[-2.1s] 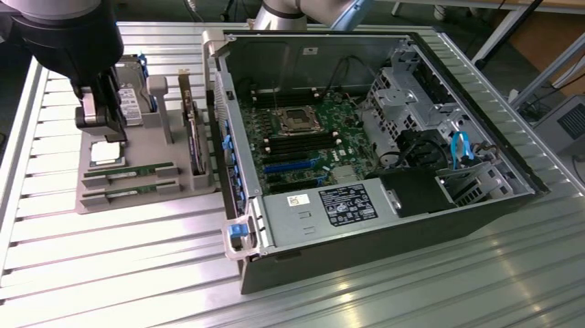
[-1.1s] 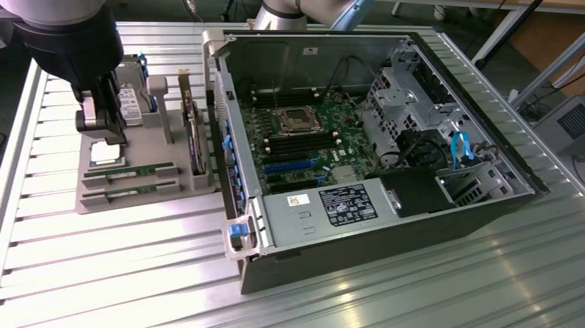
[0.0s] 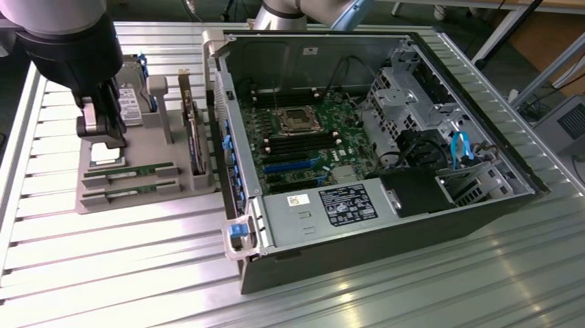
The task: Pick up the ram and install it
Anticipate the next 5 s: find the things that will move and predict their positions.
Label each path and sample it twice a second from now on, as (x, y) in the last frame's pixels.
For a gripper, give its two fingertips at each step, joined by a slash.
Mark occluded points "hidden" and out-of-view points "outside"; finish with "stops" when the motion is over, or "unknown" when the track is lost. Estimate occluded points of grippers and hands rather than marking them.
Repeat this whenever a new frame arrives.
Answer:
black two-finger gripper: (117, 148)/(116, 141) (117, 149)/(116, 142) (117, 150)/(116, 144) (117, 152)/(116, 146) (117, 154)/(116, 148) (117, 156)/(116, 150) (117, 157)/(116, 151) (117, 159)/(116, 152) (114, 161)/(113, 155) (112, 164)/(111, 158) (111, 166)/(110, 160)

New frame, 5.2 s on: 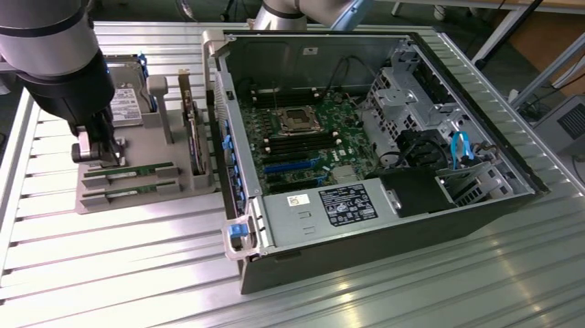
black two-finger gripper: (111, 167)/(110, 160) (112, 169)/(111, 162) (114, 172)/(113, 165) (116, 175)/(115, 169) (119, 178)/(118, 171) (123, 181)/(122, 175) (128, 185)/(127, 179) (131, 188)/(130, 182) (134, 190)/(133, 183) stops

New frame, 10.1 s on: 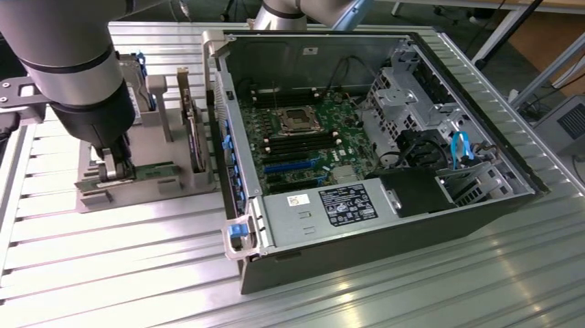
green RAM stick: (124, 179) (124, 177) (122, 175) (121, 173) (120, 172) (119, 169) (117, 167) (116, 165) (115, 162) stops
black two-finger gripper: (128, 179)/(127, 176) (127, 177)/(126, 174) (127, 175)/(126, 172) (126, 173)/(125, 171) (125, 172)/(124, 169) (123, 169)/(122, 167) (122, 167)/(121, 164) (121, 165)/(120, 162) (119, 162)/(118, 160) stops

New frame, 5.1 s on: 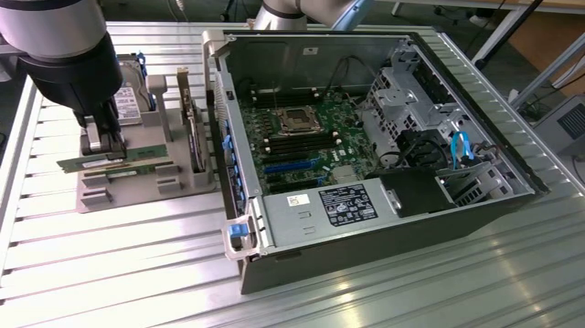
green RAM stick: (112, 159) (111, 157) (110, 155) (110, 153) (109, 152) (109, 151) (108, 151) (107, 148) (105, 145) (103, 141) (101, 139)
black two-finger gripper: (117, 159)/(116, 156) (116, 157)/(115, 154) (115, 155)/(114, 152) (113, 153)/(112, 150) (113, 152)/(112, 149) (113, 151)/(112, 148) (113, 150)/(112, 147) (111, 147)/(110, 145) (109, 144)/(108, 141) (107, 141)/(106, 138) (106, 138)/(105, 135)

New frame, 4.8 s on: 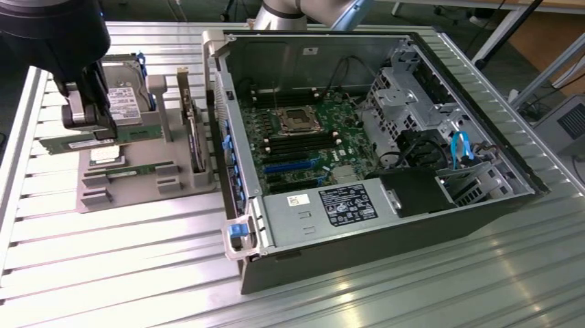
green RAM stick: (101, 139) (100, 138) (97, 133) (94, 126) (92, 122) (90, 119) (87, 115) (83, 107) (81, 103) (79, 100) (77, 96)
black two-finger gripper: (106, 138)/(105, 136) (105, 137)/(104, 134) (102, 132)/(101, 129) (99, 125)/(98, 122) (96, 120)/(96, 118) (95, 117)/(94, 115) (93, 113)/(92, 110) (89, 105)/(88, 103) (87, 101)/(86, 98) (85, 97)/(84, 94) (83, 94)/(82, 91)

